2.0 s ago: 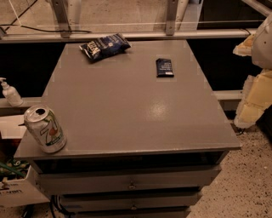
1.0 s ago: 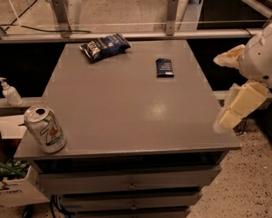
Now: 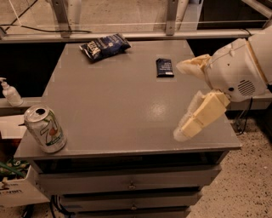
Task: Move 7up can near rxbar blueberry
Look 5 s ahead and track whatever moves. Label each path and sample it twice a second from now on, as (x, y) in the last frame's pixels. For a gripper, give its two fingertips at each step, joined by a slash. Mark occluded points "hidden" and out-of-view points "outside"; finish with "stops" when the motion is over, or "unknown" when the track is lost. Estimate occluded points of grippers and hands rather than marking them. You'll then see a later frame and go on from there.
robot gripper: (177, 137)/(177, 66) (170, 141)/(173, 71) (150, 144)/(159, 79) (123, 146)/(137, 84) (95, 152)/(113, 91) (88, 153)/(108, 92) (73, 153)/(96, 95) (56, 152)/(82, 96) (43, 150)/(69, 96) (30, 148)/(57, 96) (30, 135)/(46, 105)

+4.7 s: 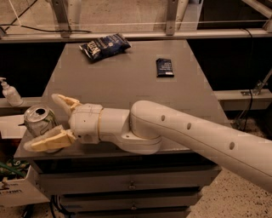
7up soda can: (45, 129) (48, 126) (56, 126) (66, 125) (75, 124) (80, 117) (74, 98) (90, 95) (113, 95) (127, 95) (145, 92)
robot gripper: (26, 147)/(53, 96) (33, 134)/(49, 105) (42, 134)/(58, 106) (52, 133)/(68, 107) (61, 132)/(79, 107) (66, 125)/(84, 100) (59, 105)/(78, 81) (77, 103)/(95, 79) (101, 103)/(118, 78) (116, 104)/(132, 80) (134, 100)/(150, 77)

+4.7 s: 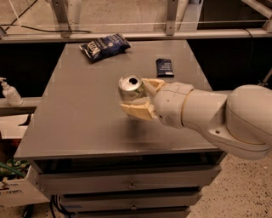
7up soda can: (132, 96) (151, 90) (170, 84) (181, 79) (176, 76) (174, 72) (177, 68) (181, 65) (184, 65) (187, 65) (186, 67)
robot gripper: (122, 105)/(137, 80) (140, 97)/(156, 75) (158, 89)/(176, 71) (169, 82)/(187, 67) (164, 77)/(182, 64) (163, 73)/(180, 61) (165, 69)/(182, 57) (169, 66)/(186, 54) (173, 65)/(190, 54) (175, 65)/(192, 55) (175, 66)/(191, 57)

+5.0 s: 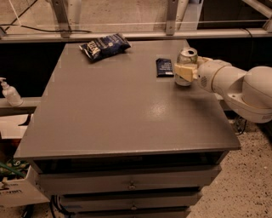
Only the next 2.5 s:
robot gripper: (175, 66)/(191, 57) (174, 67)/(191, 58) (170, 71)/(196, 59) (164, 77)/(205, 60) (168, 82)/(213, 60) (173, 85)/(217, 61)

